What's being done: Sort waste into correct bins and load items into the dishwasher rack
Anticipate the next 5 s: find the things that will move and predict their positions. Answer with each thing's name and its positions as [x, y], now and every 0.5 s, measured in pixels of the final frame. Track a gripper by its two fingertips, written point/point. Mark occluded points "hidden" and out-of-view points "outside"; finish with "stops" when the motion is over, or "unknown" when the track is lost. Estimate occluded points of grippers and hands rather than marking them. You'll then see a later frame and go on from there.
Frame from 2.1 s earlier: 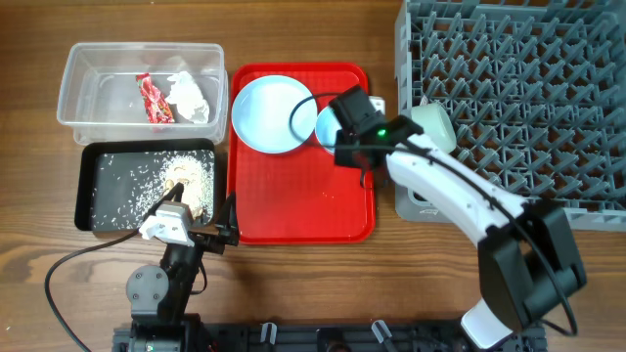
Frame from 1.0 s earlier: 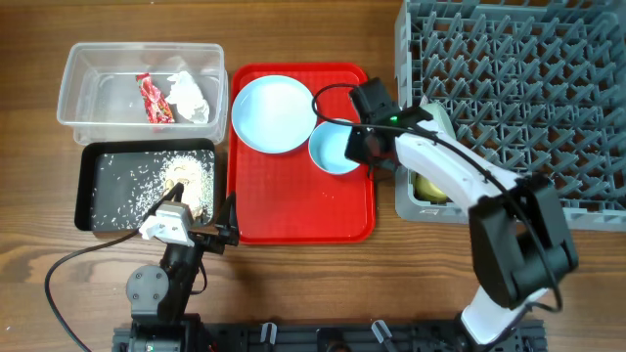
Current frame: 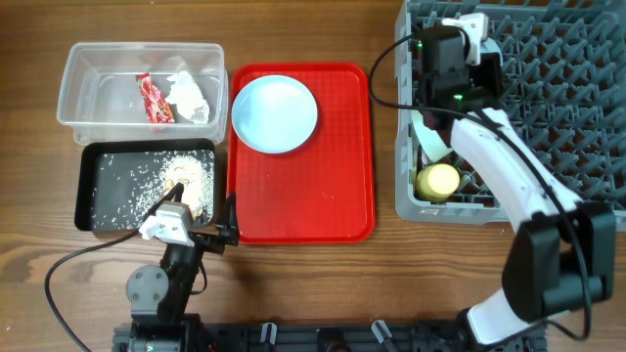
light blue bowl: [478, 61] [474, 54] [452, 69] [436, 80] stops
light blue plate: [274, 114] [274, 114] [274, 114] [274, 114] [274, 114] [274, 112] [274, 108] [274, 107] [275, 107] [290, 117] [362, 114]
robot's right gripper: [495, 62]/[496, 62] [495, 46]/[496, 46] [450, 65]/[463, 59] [396, 74]/[415, 61] [293, 142]/[323, 130] [305, 139]/[327, 143] [300, 136]/[318, 141] [280, 150]/[296, 154] [308, 126]/[321, 133] [322, 142]/[322, 142] [380, 101]/[380, 101]

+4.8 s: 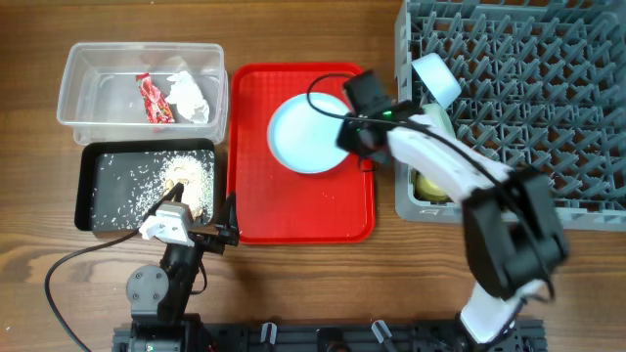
light blue plate: [310, 133] [420, 92] [480, 86] [503, 96] [491, 113] [493, 116] stops
robot's right gripper: [354, 141]/[354, 141] [468, 96]/[469, 96] [561, 99]/[562, 99] [514, 87]/[520, 86] [409, 92]/[433, 83] [310, 161]/[365, 125] [352, 192]/[407, 149] [472, 169]/[546, 154] [454, 175]/[513, 171] [440, 180]/[494, 175] [439, 180]/[493, 176]

